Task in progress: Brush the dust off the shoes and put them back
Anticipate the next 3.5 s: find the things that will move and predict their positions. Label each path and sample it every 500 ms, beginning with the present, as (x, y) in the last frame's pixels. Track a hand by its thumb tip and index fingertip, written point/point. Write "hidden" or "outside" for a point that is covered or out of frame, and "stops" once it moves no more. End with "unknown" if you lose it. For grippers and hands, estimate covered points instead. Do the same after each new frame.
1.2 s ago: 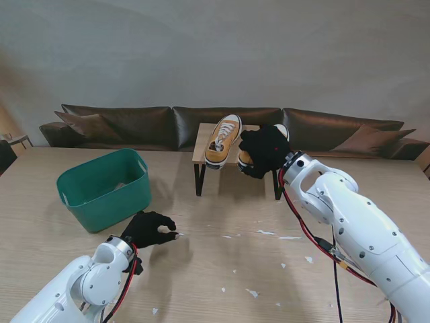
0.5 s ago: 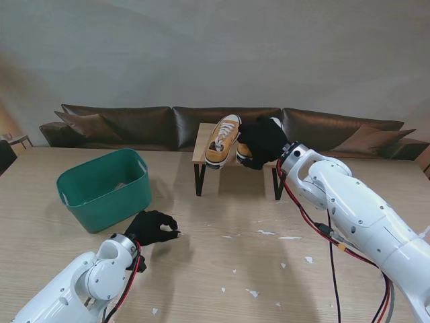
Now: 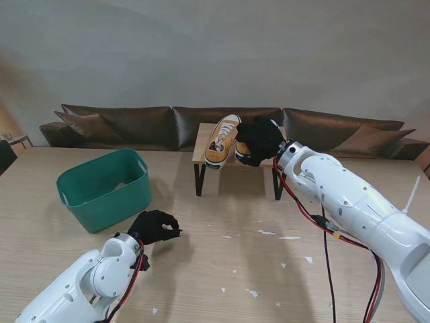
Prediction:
left hand: (181, 232)/(177, 228) (182, 233)/(179, 230) (184, 234)/(180, 230) (187, 231)/(182, 225) (189, 227)/(186, 218) (191, 223)/(190, 211) (192, 220)/(192, 205) (193, 218)/(193, 203)
right hand: (240, 159)/(236, 138) (243, 162)/(236, 138) (245, 162)/(235, 136) (239, 162)/(236, 136) (236, 180)/(236, 154) (238, 202)/(240, 177) (240, 217)/(242, 195) (243, 220)/(244, 201)

